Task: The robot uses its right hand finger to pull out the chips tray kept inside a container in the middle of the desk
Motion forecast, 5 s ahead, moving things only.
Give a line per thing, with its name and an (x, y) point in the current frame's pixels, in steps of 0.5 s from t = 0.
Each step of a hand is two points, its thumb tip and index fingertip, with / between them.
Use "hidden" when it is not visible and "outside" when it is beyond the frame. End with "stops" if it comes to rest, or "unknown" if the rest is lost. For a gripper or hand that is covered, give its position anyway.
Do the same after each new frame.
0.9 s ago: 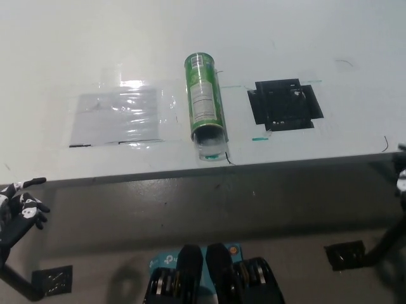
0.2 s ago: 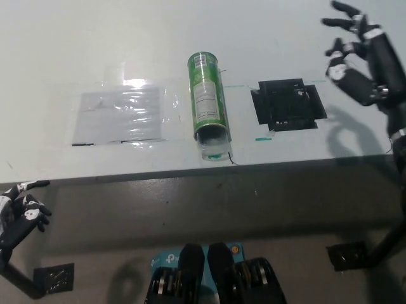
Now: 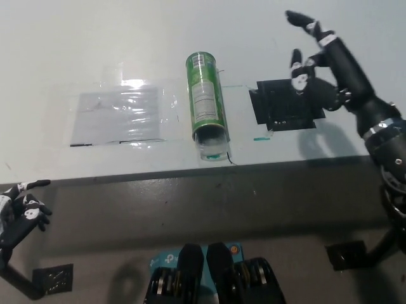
clear plastic chips tray: (207, 109) (207, 109) (207, 109) (207, 109) (207, 110) (207, 113) (208, 120) (210, 130) (210, 135) stops
left robot hand: (51, 213)/(50, 182) (51, 212)/(49, 181) (51, 207)/(48, 176) (49, 205)/(48, 173) (48, 204)/(46, 172) (49, 201)/(46, 172) (48, 202)/(46, 172) (48, 201)/(46, 171) (49, 202)/(47, 171) (48, 204)/(47, 173) (48, 207)/(47, 176)
right robot hand: (296, 49)/(287, 15) (252, 78)/(231, 55) (229, 125)/(205, 112) (224, 140)/(202, 132) (228, 145)/(207, 139) (228, 160)/(207, 150) (229, 176)/(209, 164) (236, 187)/(216, 173) (236, 195)/(216, 184) (238, 195)/(218, 177) (242, 164)/(221, 133)

